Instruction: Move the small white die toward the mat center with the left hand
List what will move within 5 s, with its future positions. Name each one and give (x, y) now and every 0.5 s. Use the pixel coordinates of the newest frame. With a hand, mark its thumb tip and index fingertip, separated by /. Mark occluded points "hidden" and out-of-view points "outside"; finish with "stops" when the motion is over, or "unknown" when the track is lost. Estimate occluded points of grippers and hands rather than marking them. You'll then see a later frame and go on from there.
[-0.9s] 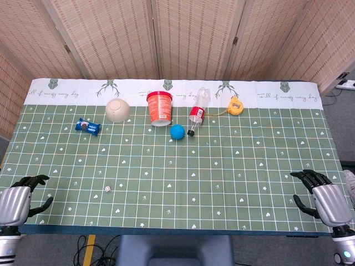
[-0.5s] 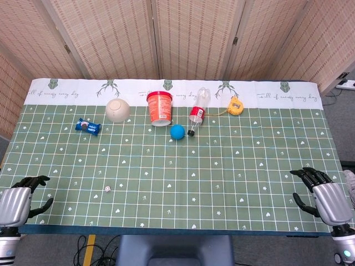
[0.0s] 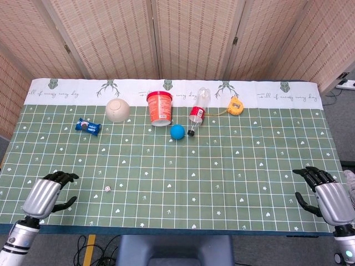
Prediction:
small white die: (108, 189) (108, 189) (108, 189) (108, 189) (108, 188) (108, 187) (111, 183) (127, 175) (158, 167) stops
left hand: (76, 197)/(78, 177) (107, 198)/(114, 181) (112, 196)/(118, 181) (107, 193)/(110, 183) (108, 191)/(110, 184) (108, 190)/(110, 183) (110, 187)/(112, 179) (119, 178)/(119, 165) (111, 171)/(106, 137) (74, 181)/(67, 152) (51, 187)/(44, 160)
right hand: (296, 193)/(293, 171) (297, 193)/(294, 171) (300, 193)/(297, 171) (300, 193)/(297, 172) stops

